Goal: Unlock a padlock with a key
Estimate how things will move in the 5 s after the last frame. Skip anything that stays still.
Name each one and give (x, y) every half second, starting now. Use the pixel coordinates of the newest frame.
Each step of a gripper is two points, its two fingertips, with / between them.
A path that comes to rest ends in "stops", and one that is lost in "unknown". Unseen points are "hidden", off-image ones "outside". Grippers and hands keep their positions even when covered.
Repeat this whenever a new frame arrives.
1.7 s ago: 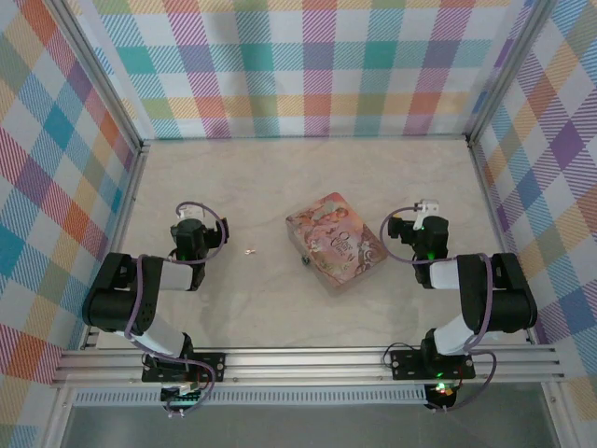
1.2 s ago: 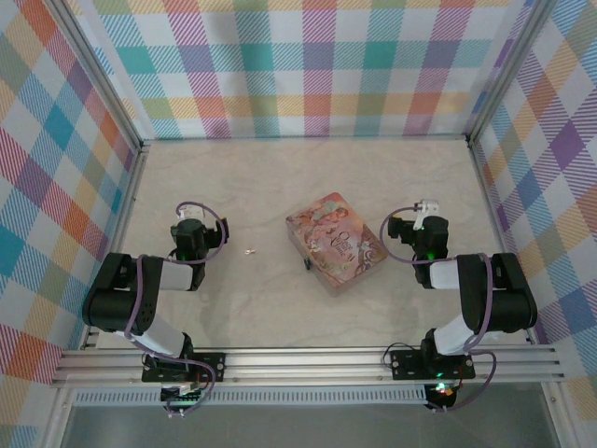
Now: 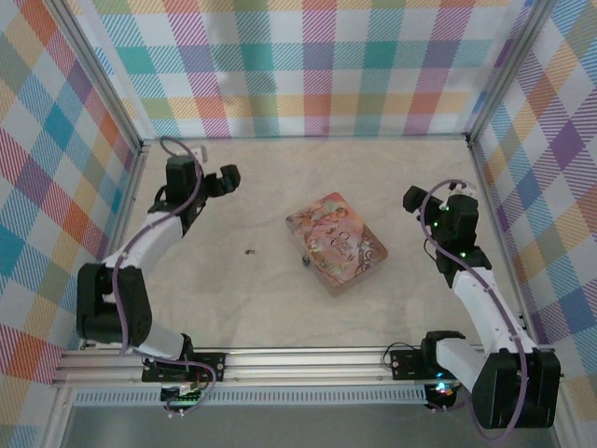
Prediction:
pink illustrated tin box: (336, 243) (332, 242) (329, 242) (326, 242) (321, 238) (322, 231) (319, 222) stops
small blue padlock: (306, 260) (306, 263) (305, 265) (305, 267) (312, 270) (316, 262) (317, 253) stops
robot's left gripper: (198, 175)/(229, 170) (274, 196)/(298, 194) (295, 209)/(313, 209) (285, 223)/(303, 224) (277, 233)/(297, 232) (277, 235)/(298, 234) (276, 225)/(299, 223) (263, 216)/(293, 212) (237, 216)/(261, 201) (231, 234)/(249, 224) (236, 248)/(251, 240)
robot's right gripper: (417, 188)/(446, 203) (383, 243)/(405, 259) (364, 256)/(383, 273) (354, 237)/(373, 254) (349, 224)/(369, 238) (346, 208)/(365, 219) (342, 196)/(361, 206) (339, 197)/(360, 208) (343, 193)/(365, 203) (340, 212)/(363, 218) (336, 232)/(359, 235)

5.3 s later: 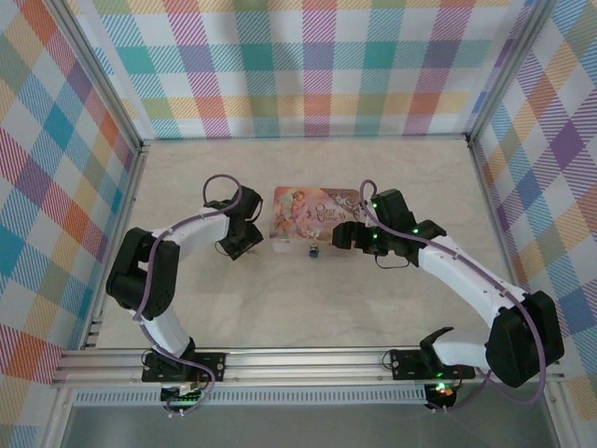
small silver key: (250, 251) (250, 251) hidden hidden hidden hidden (335, 201) hidden hidden hidden (343, 199)
robot's left gripper: (237, 248)/(251, 240) (241, 250)/(253, 241) (243, 251)/(245, 249) (242, 243)/(242, 243) (259, 209)/(259, 209) (311, 192)/(311, 192) (330, 206)/(330, 206) (337, 212)/(337, 212) (339, 211)/(339, 211) (334, 210)/(342, 211) (306, 199)/(322, 198)
robot's right gripper: (336, 236)/(359, 240) (337, 236)/(360, 239) (339, 235)/(363, 238) (340, 237)/(364, 240) (338, 229)/(360, 231) (350, 201)/(358, 203) (344, 199)/(348, 198) (342, 207)/(344, 206) (343, 210)/(343, 210) (342, 210)/(342, 210) (350, 193)/(351, 193)

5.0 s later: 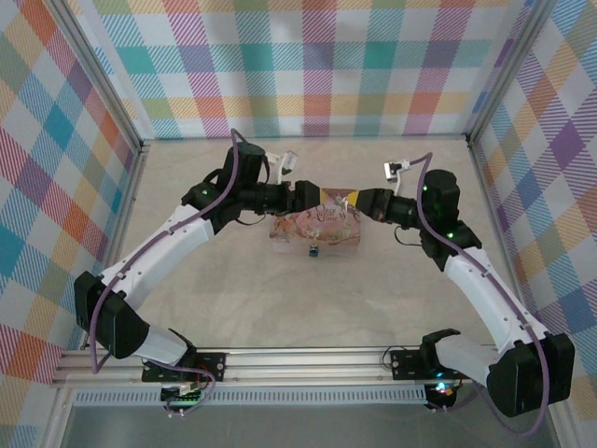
small silver key: (343, 199) (354, 204) (359, 200) (361, 192) (361, 192) hidden hidden hidden hidden hidden hidden
robot's left gripper: (306, 199)/(322, 198) (311, 203)/(320, 201) (340, 205)/(348, 201) (353, 204)/(358, 201) (355, 200)/(361, 196) (361, 196)/(362, 195) (358, 203)/(358, 203) (335, 218)/(335, 218) (294, 241)/(294, 241) (316, 242)/(316, 243) (326, 240)/(326, 241)
robot's right gripper: (350, 194)/(350, 194) (360, 201)/(360, 201) (365, 198)/(365, 199) (369, 188)/(369, 189) (368, 191)/(368, 192) (369, 190)/(369, 191) (374, 193)/(377, 204) (383, 210)/(394, 221) (358, 215)/(365, 220) (343, 218)/(345, 217) (337, 231)/(336, 227)

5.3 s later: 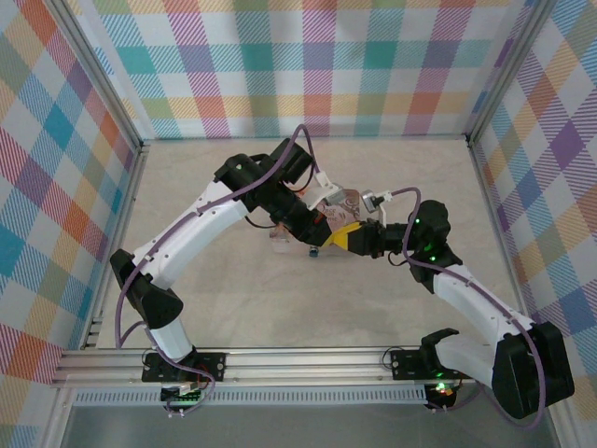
small silver key: hidden (320, 224) (324, 218) (331, 206) (332, 198) (330, 194) hidden hidden hidden hidden hidden
robot's left gripper: (327, 240)/(327, 240) (319, 231)/(326, 238) (307, 211)/(316, 217) (319, 203)/(330, 205) (310, 191)/(322, 193) (311, 188)/(324, 190) (282, 215)/(302, 214) (266, 216)/(288, 214) (254, 196)/(276, 189) (270, 180)/(289, 173) (285, 182)/(302, 176)
robot's right gripper: (334, 235)/(334, 233) (336, 237)/(336, 236) (339, 224)/(339, 224) (341, 206)/(341, 206) (342, 200)/(342, 199) (341, 202)/(341, 202) (350, 204)/(350, 204) (362, 204)/(362, 204) (381, 192)/(382, 192) stops

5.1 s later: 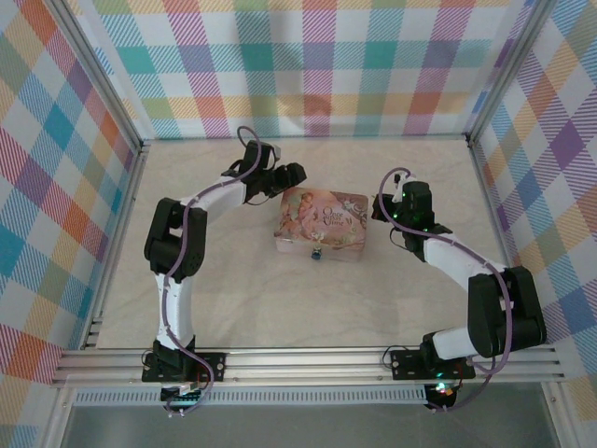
pink illustrated tin box: (322, 224) (322, 224) (322, 224) (322, 224) (324, 222) (326, 221) (334, 223) (340, 222) (342, 220) (342, 219) (335, 217)
small blue padlock: (316, 253) (318, 254) (316, 253) hidden hidden (322, 252) (333, 254) (340, 253) (341, 250) (340, 250) (336, 248)
robot's left gripper: (286, 181)/(303, 175) (260, 187)/(286, 178) (277, 236)/(301, 236) (295, 251)/(320, 253) (307, 249)/(332, 254) (316, 248)/(341, 260) (329, 251)/(346, 262) (335, 250)/(351, 259) stops
robot's right gripper: (380, 196)/(381, 196) (385, 196)/(385, 196) (378, 178)/(379, 178) (360, 180)/(360, 180) (353, 182)/(353, 182) (350, 179)/(350, 179) (347, 180)/(348, 180) (347, 178)/(347, 178) (353, 179)/(354, 179) (395, 192)/(395, 192) (387, 199)/(387, 199)

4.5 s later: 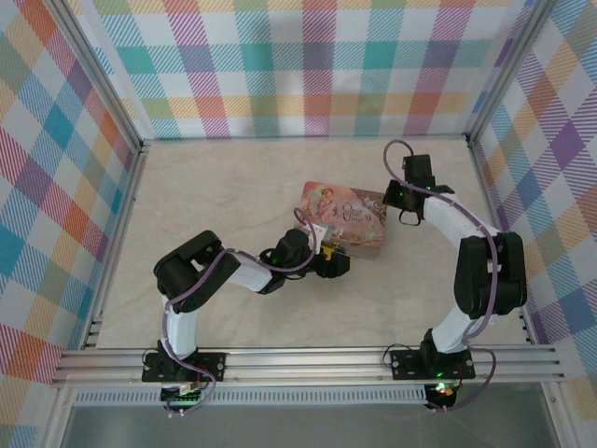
pink illustrated tin box: (342, 219) (335, 217) (333, 216) (332, 214) (331, 212) (330, 211) stops
small blue padlock: (340, 250) (336, 248) (333, 246) (332, 244) (330, 241) (329, 239) hidden hidden hidden hidden hidden
robot's left gripper: (335, 247)/(351, 255) (335, 248)/(351, 256) (334, 246)/(349, 253) (330, 241)/(345, 247) (333, 238)/(349, 245) (333, 238)/(346, 243) (327, 237)/(335, 239) (328, 237)/(337, 239) (327, 236)/(339, 239) (321, 237)/(328, 238) (321, 238)/(323, 238)
robot's right gripper: (395, 193)/(396, 193) (386, 199)/(387, 199) (385, 204)/(385, 204) (402, 204)/(402, 204) (386, 215)/(386, 215) (382, 214)/(382, 215) (380, 215)/(381, 215) (378, 215)/(378, 215) stops

